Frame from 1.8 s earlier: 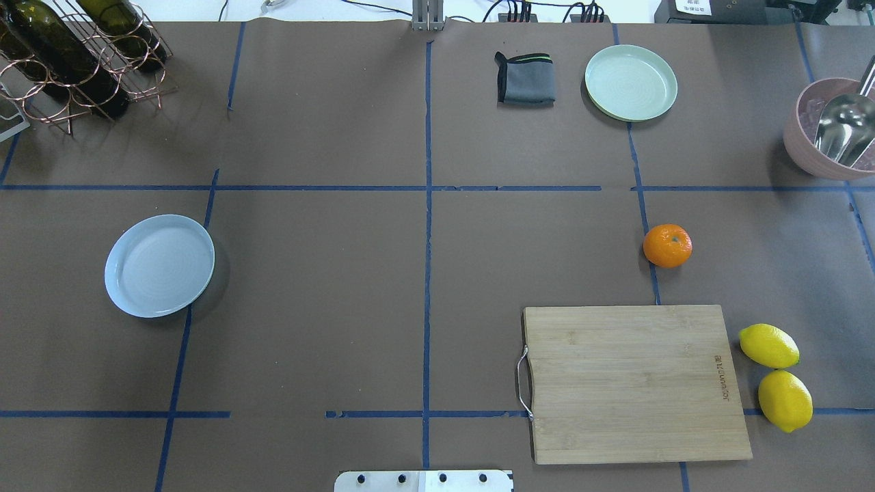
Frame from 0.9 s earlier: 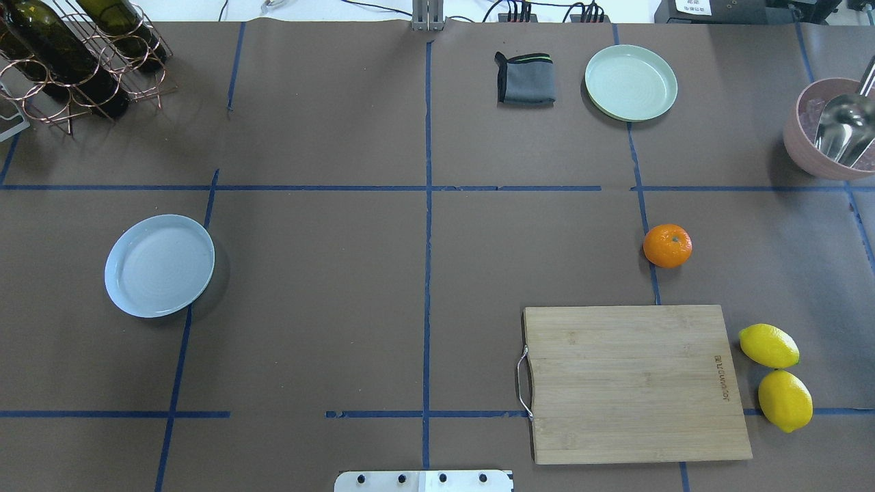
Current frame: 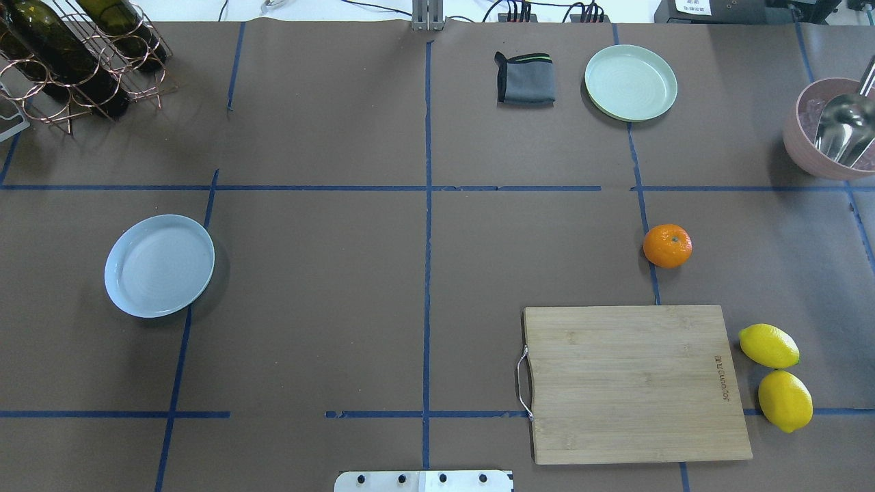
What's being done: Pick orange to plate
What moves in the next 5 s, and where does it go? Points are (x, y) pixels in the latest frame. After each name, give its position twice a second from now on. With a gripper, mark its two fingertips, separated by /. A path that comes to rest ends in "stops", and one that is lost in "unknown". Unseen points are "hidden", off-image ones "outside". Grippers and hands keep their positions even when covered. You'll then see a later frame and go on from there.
light blue plate: (160, 265) (160, 265) (160, 265) (160, 265) (167, 263) (201, 251) (319, 228) (389, 228) (410, 242) (431, 255) (432, 256)
robot's left gripper: outside (39, 231)/(82, 238) (74, 244)/(119, 250) (85, 248)/(125, 253) (120, 252)/(130, 254) (138, 248)/(140, 248) (259, 222)/(260, 222) (388, 253)/(389, 252) (388, 262)/(389, 261) (377, 265)/(383, 263) (372, 259)/(397, 251)
robot's right gripper: outside outside outside outside outside outside outside (867, 195)/outside (857, 195)/outside (820, 193)/(861, 184) (730, 198)/(774, 196)

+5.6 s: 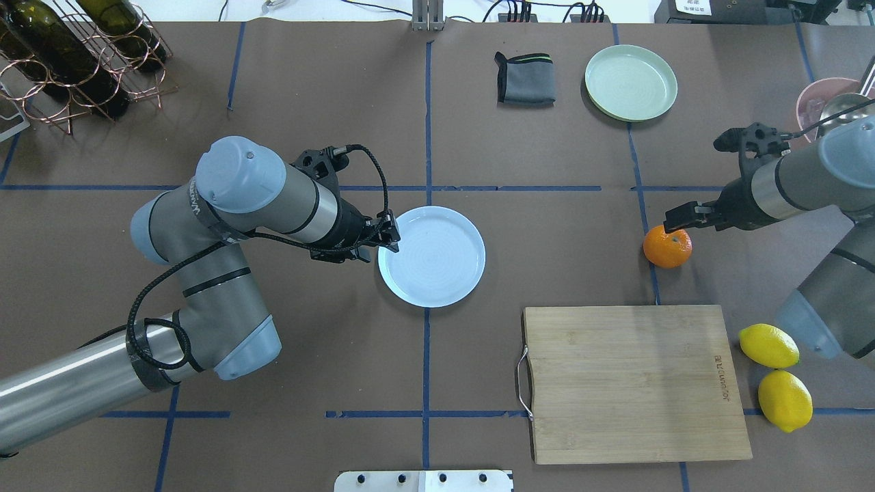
orange: (667, 246) (667, 246) (667, 246) (667, 246) (667, 244) (618, 229) (481, 223) (450, 237) (433, 247) stops
robot's left gripper: (369, 257)/(395, 248) (368, 257)/(394, 248) (366, 258)/(392, 249) (365, 258)/(391, 248) (365, 258)/(392, 248) (361, 258)/(388, 249) (314, 244)/(345, 232) (265, 239)/(311, 218) stops
robot's right gripper: (665, 228)/(712, 226) (652, 245)/(699, 240) (646, 248)/(693, 242) (641, 250)/(688, 244) (641, 247)/(679, 242) (599, 229)/(640, 227) (458, 218)/(499, 227) (417, 226)/(456, 237) (413, 243)/(452, 254) stops

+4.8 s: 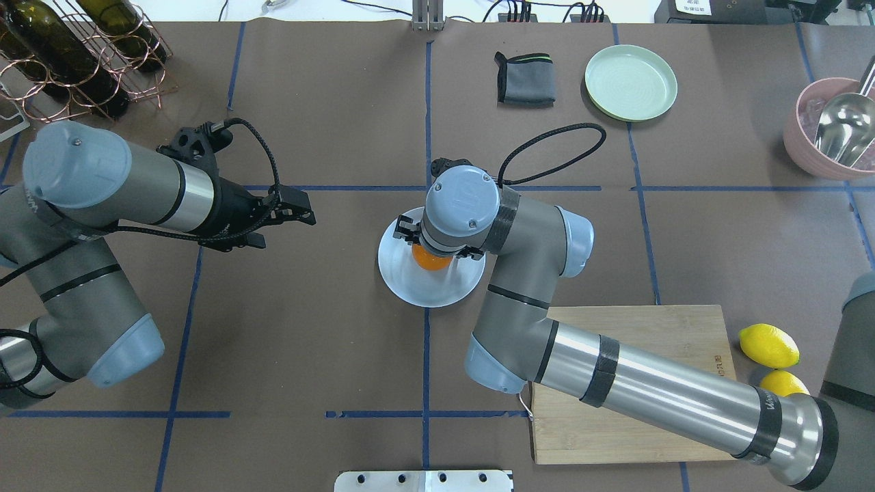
robot's left gripper: (266, 241)/(312, 220) (266, 240)/(311, 220) (259, 238)/(306, 219) (187, 221)/(234, 221) (36, 172)/(84, 186) outside outside outside outside outside outside
robot's right gripper: (413, 241)/(455, 252) (404, 230)/(454, 244) (436, 199)/(494, 215) (549, 182)/(607, 191) (690, 157)/(750, 153) (845, 131)/outside outside outside outside outside outside

